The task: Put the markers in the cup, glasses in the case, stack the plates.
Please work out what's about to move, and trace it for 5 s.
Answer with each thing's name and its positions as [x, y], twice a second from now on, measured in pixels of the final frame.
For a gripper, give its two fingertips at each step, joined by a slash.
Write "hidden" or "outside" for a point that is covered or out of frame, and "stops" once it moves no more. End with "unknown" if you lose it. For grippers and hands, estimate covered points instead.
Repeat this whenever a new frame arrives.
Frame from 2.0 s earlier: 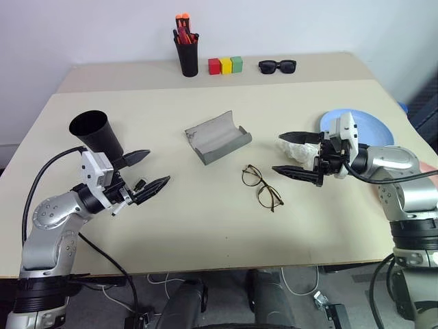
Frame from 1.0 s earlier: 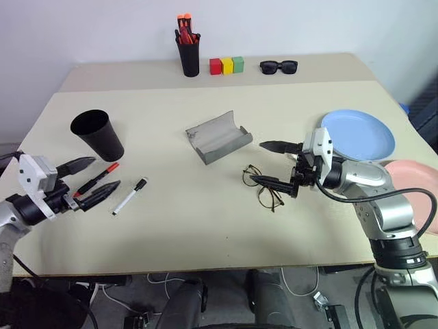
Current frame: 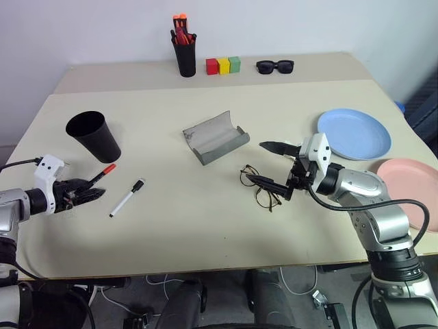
red and black marker: [94, 182] [105, 183] [112, 125] [49, 58] [73, 86] [102, 135] stops
white marker with black cap: [129, 197] [129, 197] [129, 197] [129, 197] [129, 197] [129, 197] [129, 197] [129, 197] [130, 197] [98, 144] [58, 78]
left gripper: [93, 183]/[106, 190] [104, 185]/[108, 186] [111, 128]/[115, 130] [51, 63]/[55, 64] [74, 88]/[79, 89] [70, 83]/[103, 87] [111, 147]/[137, 156] [127, 171]/[146, 179] [142, 181]/[146, 183] [100, 124]/[105, 125] [45, 52]/[53, 52]
right gripper: [259, 144]/[245, 175] [260, 145]/[247, 177] [256, 153]/[247, 185] [255, 149]/[245, 180] [257, 148]/[246, 179] [257, 147]/[246, 178] [257, 146]/[246, 178] [257, 147]/[246, 178] [259, 147]/[248, 178] [259, 146]/[247, 177] [258, 144]/[246, 175]

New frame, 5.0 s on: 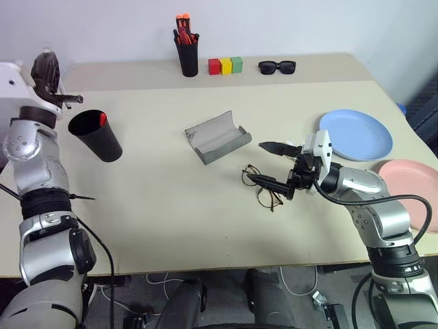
white marker with black cap: [58, 78] hidden hidden [90, 138] stops
gray glasses case: [218, 138] [218, 138] [218, 138] [218, 138] [220, 142] [194, 152] [192, 164] [190, 174] stops
left gripper: [45, 52]/[53, 52] [90, 71]/[105, 77] [131, 81]/[155, 93] [202, 124]/[221, 137] [227, 150]/[233, 154] [197, 161]/[201, 164] [188, 175]/[190, 181] [195, 169]/[191, 196] [170, 165]/[174, 193] [164, 168]/[172, 198] [168, 160]/[177, 189]
right gripper: [258, 144]/[246, 175] [259, 143]/[247, 174] [261, 141]/[248, 171] [264, 139]/[251, 169] [267, 139]/[252, 169] [268, 138]/[251, 167] [267, 136]/[250, 166] [267, 140]/[251, 168] [277, 148]/[257, 169] [262, 160]/[253, 185] [262, 180]/[261, 184]

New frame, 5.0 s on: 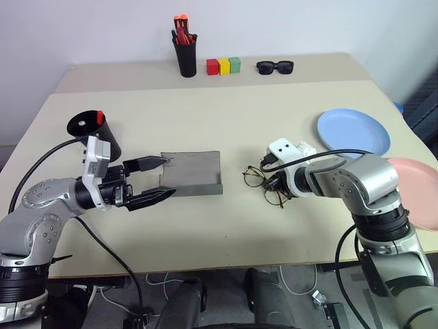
gray glasses case: [190, 174] [190, 174] [190, 174] [190, 174] [190, 174] [190, 174] [190, 174] [187, 179] [187, 189] stops
tortoiseshell eyeglasses: [266, 186] [254, 164] [215, 166] [192, 172] [191, 177] [190, 176] [190, 176] [189, 178] hidden hidden hidden
left gripper: [168, 160]/[177, 189] [162, 162]/[172, 191] [149, 158]/[163, 183] [142, 155]/[157, 179] [139, 158]/[154, 182] [145, 123]/[166, 145] [177, 119]/[181, 121] [179, 154]/[182, 157] [177, 151]/[185, 161] [182, 128]/[193, 148] [188, 137]/[197, 159]
right gripper: [262, 180]/[261, 184] [254, 158]/[253, 162] [216, 161]/[214, 164] [193, 169]/[191, 173] [191, 175]/[187, 184] [211, 129]/[193, 150] [230, 132]/[210, 150] [231, 128]/[210, 147] [241, 124]/[219, 142] [301, 131]/[277, 148] [373, 161]/[352, 174]

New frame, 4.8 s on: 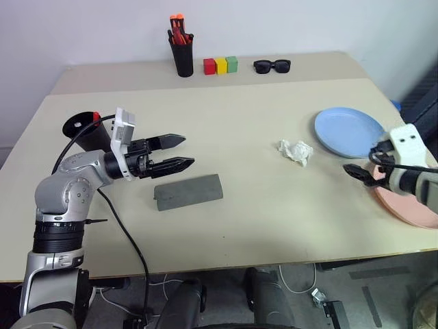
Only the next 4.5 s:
pink plate: [415, 193] [417, 191] [396, 167] [361, 130] [351, 129] stops
crumpled white tissue: [297, 152] [297, 152] [297, 152] [297, 152] [297, 152] [296, 152] [317, 117] [333, 126] [338, 134] [340, 136]
left gripper: [186, 138]/[195, 160] [191, 135]/[199, 157] [188, 133]/[198, 155] [181, 132]/[193, 153] [178, 132]/[192, 153] [179, 130]/[193, 152] [179, 130]/[193, 152] [178, 132]/[192, 153] [163, 146]/[177, 168] [148, 156]/[162, 178]
right gripper: [370, 152]/[343, 166] [377, 175]/[366, 185] [362, 165]/[358, 173] [331, 134]/[328, 138] [315, 119]/[297, 132] [301, 139]/[289, 145] [315, 120]/[311, 123] [341, 96]/[322, 107] [300, 125]/[286, 148] [269, 156]/[263, 187]

